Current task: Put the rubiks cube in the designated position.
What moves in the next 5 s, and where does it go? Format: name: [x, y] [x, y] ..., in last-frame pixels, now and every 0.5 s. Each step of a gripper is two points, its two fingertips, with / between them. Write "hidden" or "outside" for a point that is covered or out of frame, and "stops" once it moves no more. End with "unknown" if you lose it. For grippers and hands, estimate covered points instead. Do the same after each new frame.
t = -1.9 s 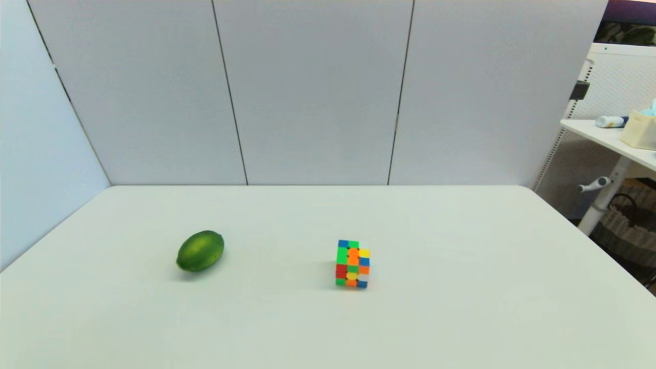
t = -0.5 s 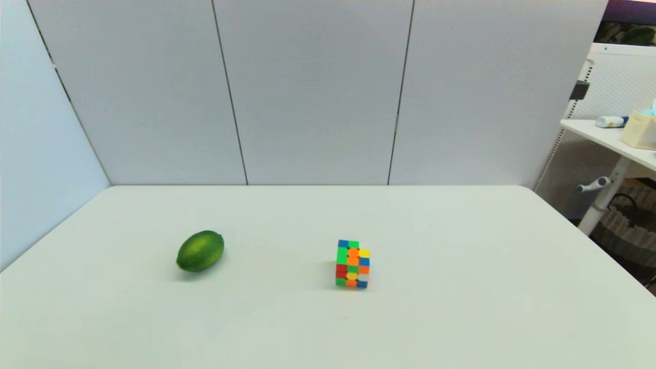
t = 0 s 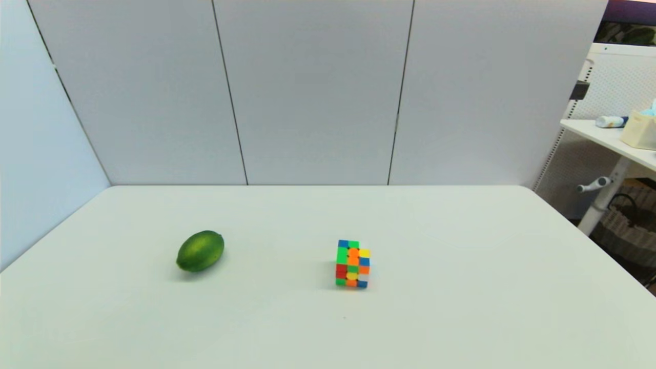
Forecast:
robot's left gripper: outside outside/[21, 321] [36, 56]/[119, 106] [286, 69]/[327, 114] [354, 172]/[369, 225] [351, 231]/[353, 286] [355, 241]/[357, 293] [353, 250]/[356, 300] [354, 249]/[357, 299] [353, 249]/[358, 298] [357, 254]/[360, 282]

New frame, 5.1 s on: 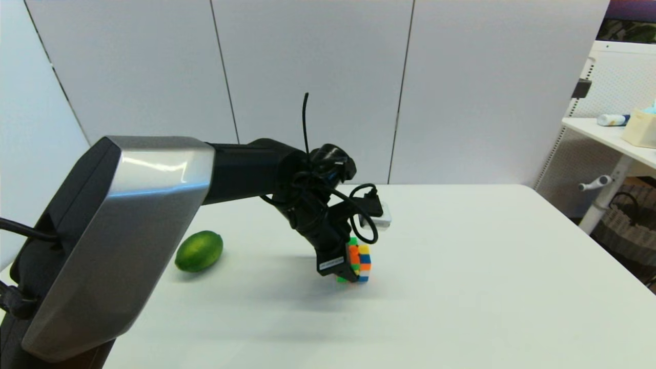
multicolored Rubik's cube: [354, 259] [304, 201] [260, 181] [250, 209] [256, 236] [259, 246] [260, 251] stops
robot's left gripper: [357, 253]/[360, 281] [329, 203]/[339, 230] [249, 163]/[264, 184] [245, 209]/[256, 231] [257, 232]/[265, 254] [261, 235]/[270, 257] [261, 227]/[272, 259] [211, 101]/[249, 135] [80, 113]/[157, 138] outside/[67, 303] outside

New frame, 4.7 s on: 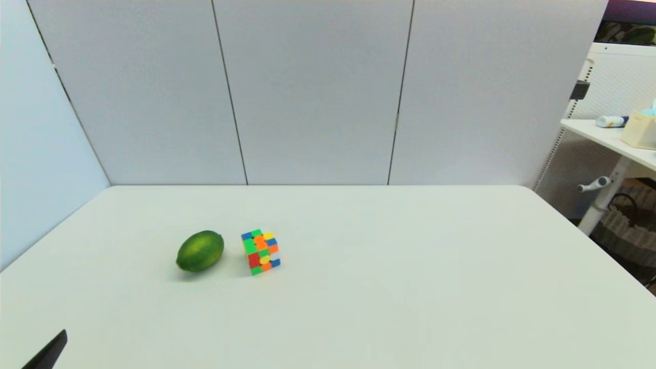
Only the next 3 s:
robot's left gripper: outside/[54, 342] outside outside outside outside outside outside

